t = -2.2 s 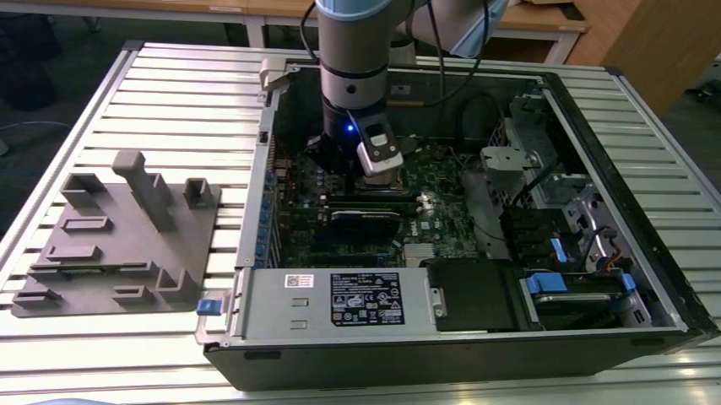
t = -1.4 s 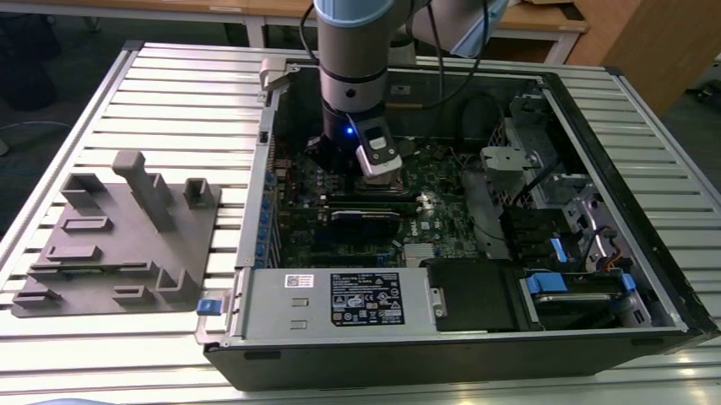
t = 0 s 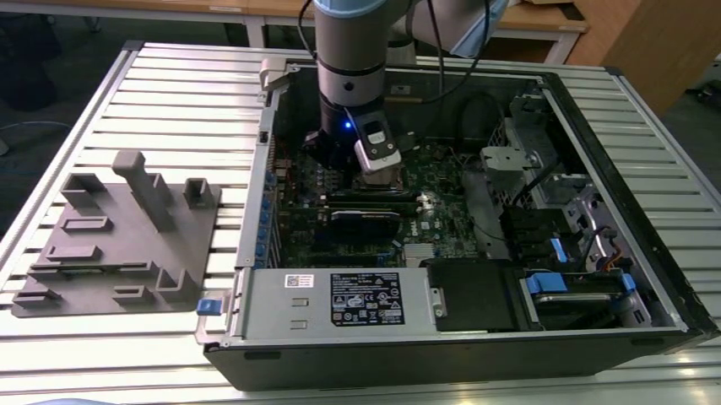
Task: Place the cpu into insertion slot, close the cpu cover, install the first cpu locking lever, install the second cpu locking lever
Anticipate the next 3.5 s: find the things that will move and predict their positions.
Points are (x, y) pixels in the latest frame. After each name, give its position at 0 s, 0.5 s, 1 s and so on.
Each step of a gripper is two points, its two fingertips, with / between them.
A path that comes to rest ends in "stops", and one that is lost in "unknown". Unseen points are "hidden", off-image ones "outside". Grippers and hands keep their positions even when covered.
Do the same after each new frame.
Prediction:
gripper: (349, 184)/(349, 184) (350, 177)/(350, 177) (350, 175)/(350, 175) (356, 175)/(356, 175) (369, 175)/(369, 175) (378, 173)/(378, 173) (379, 169)/(379, 169) (382, 168)/(382, 168)

